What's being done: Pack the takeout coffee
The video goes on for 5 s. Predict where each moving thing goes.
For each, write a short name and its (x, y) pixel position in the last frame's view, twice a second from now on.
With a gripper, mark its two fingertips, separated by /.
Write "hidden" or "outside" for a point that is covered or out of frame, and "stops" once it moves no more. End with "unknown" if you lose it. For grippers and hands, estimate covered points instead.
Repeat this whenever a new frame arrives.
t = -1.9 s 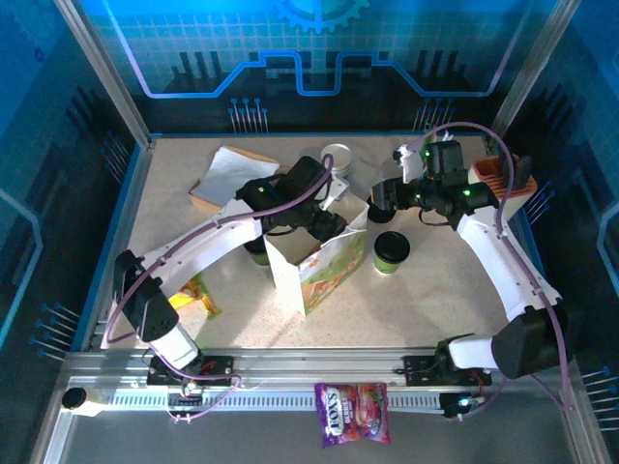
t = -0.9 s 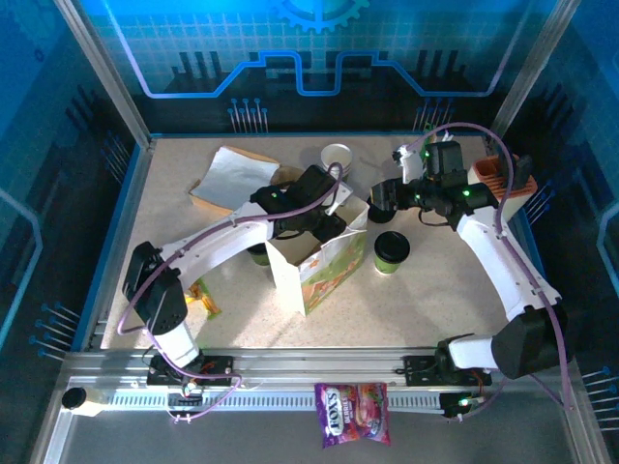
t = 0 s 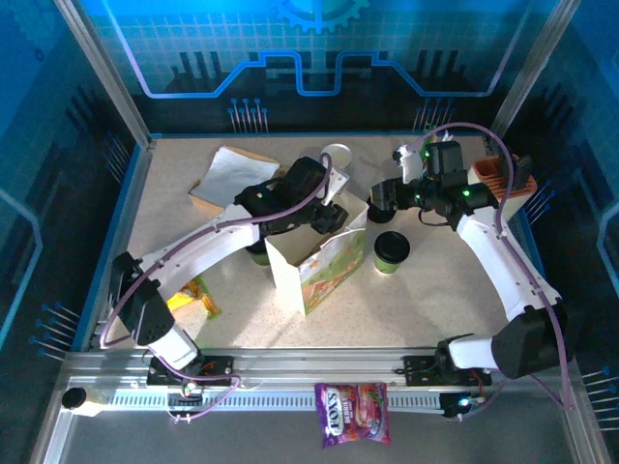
green coffee cup with black lid: (260, 245) (260, 245) (260, 245) (260, 245) (260, 245) (257, 246) (250, 250) stops
robot's left gripper: (326, 203)/(341, 215) (324, 179)/(342, 192) (227, 192)/(257, 195) (232, 230)/(266, 235) (245, 230)/(277, 238) (247, 232)/(272, 239) (231, 240)/(259, 247) (227, 247)/(254, 254) stops
robot's right gripper: (373, 192)/(389, 188) (374, 191)/(391, 187) (373, 188)/(391, 183) (372, 184)/(392, 178) stops

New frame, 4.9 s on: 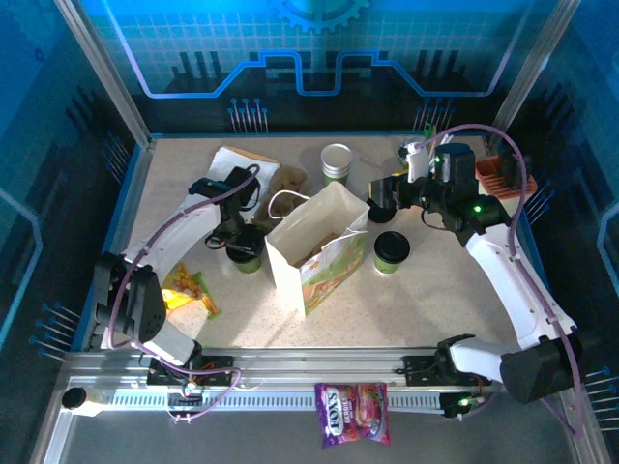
green coffee cup with black lid: (246, 249) (246, 249) (245, 250) (244, 250) (244, 250) (245, 249) (246, 248) (246, 248) (246, 248) (243, 246) (236, 239)

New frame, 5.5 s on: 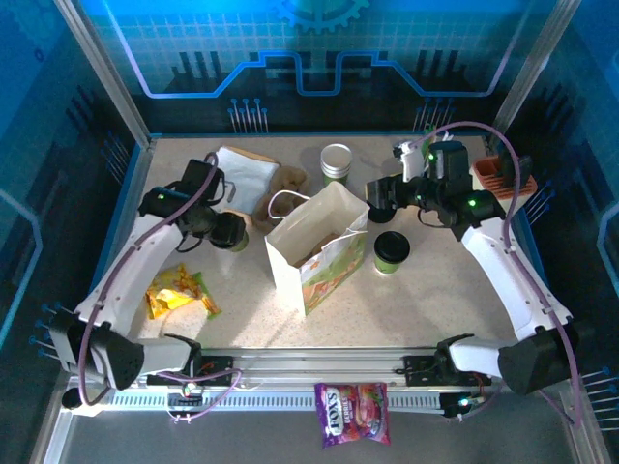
green coffee cup with black lid: (229, 232) (242, 222) (255, 211) (267, 212) (278, 222) (289, 231) (292, 235) (294, 237) (295, 241) (296, 245) (297, 249)
printed paper takeout bag: (317, 248) (317, 248) (317, 248) (314, 250) (310, 253) stops
robot's left gripper: (212, 228)/(236, 232) (198, 208)/(224, 213) (209, 195)/(236, 207) (266, 212)/(288, 230) (271, 213)/(292, 230) (270, 219)/(291, 237) (276, 221)/(294, 241) (278, 223)/(296, 243) (279, 227)/(296, 246) (282, 229)/(299, 249) (282, 236)/(297, 255)
robot's right gripper: (368, 186)/(388, 180) (351, 188)/(371, 180) (343, 196)/(360, 188) (347, 200)/(355, 196) (335, 211)/(344, 207) (340, 208)/(347, 204) (340, 203)/(342, 202) stops

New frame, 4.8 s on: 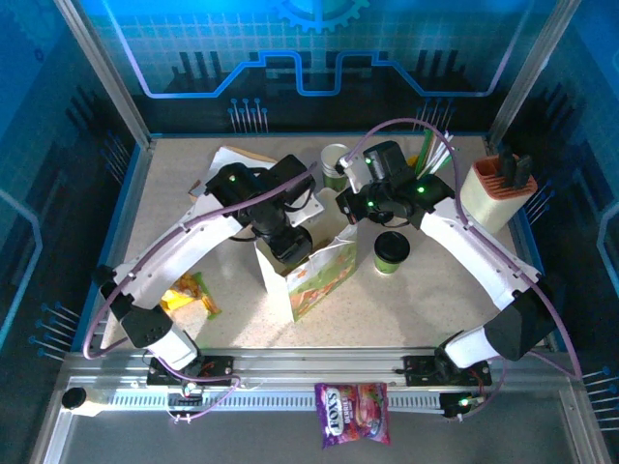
robot's left gripper: (282, 233)/(298, 253) (283, 239)/(299, 258) (284, 243)/(301, 260) (284, 247)/(300, 265) (282, 254)/(298, 270) stops

